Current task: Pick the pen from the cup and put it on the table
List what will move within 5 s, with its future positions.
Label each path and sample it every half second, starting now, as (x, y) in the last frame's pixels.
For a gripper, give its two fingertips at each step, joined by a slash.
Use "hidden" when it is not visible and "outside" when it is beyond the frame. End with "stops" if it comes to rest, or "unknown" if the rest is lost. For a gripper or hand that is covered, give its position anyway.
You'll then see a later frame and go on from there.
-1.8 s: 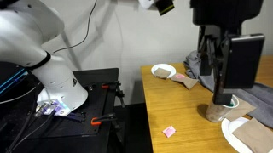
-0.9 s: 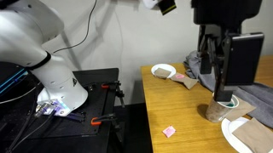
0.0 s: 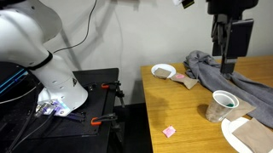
gripper: (228, 71)/(218, 56) (214, 68)/(217, 54) (212, 75)/(223, 63) (221, 81)/(235, 70) (223, 82)/(237, 72) (224, 85)/(236, 75) (230, 91)/(237, 84) (229, 96)/(236, 89) (227, 97)/(233, 92) (226, 100)/(231, 96) (226, 103)/(231, 99)

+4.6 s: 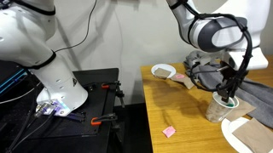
gray pen with green cap: (221, 111) (221, 111) (221, 111) (221, 111) (221, 111) (222, 110) (227, 104) (237, 93) (237, 80) (216, 80) (194, 84)
gripper: (226, 101)/(231, 96) (226, 103)/(231, 99) (228, 104)/(231, 101) (229, 106)/(233, 103) (232, 105)/(234, 103) (233, 102)/(234, 101) (237, 96)/(239, 94) (250, 84)/(251, 82) (253, 64)/(254, 63) (227, 69)/(228, 68) (201, 80)/(203, 79)

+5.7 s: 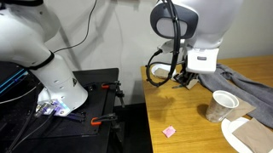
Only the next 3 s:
gray pen with green cap: (179, 86) (177, 92) (175, 98) (175, 102) (175, 105) stops
gripper: (184, 86)/(186, 85) (182, 94)/(184, 92) (181, 98)/(182, 97) (177, 103)/(182, 99) (178, 103)/(189, 94) (185, 92)/(197, 81) (185, 75)/(197, 65)

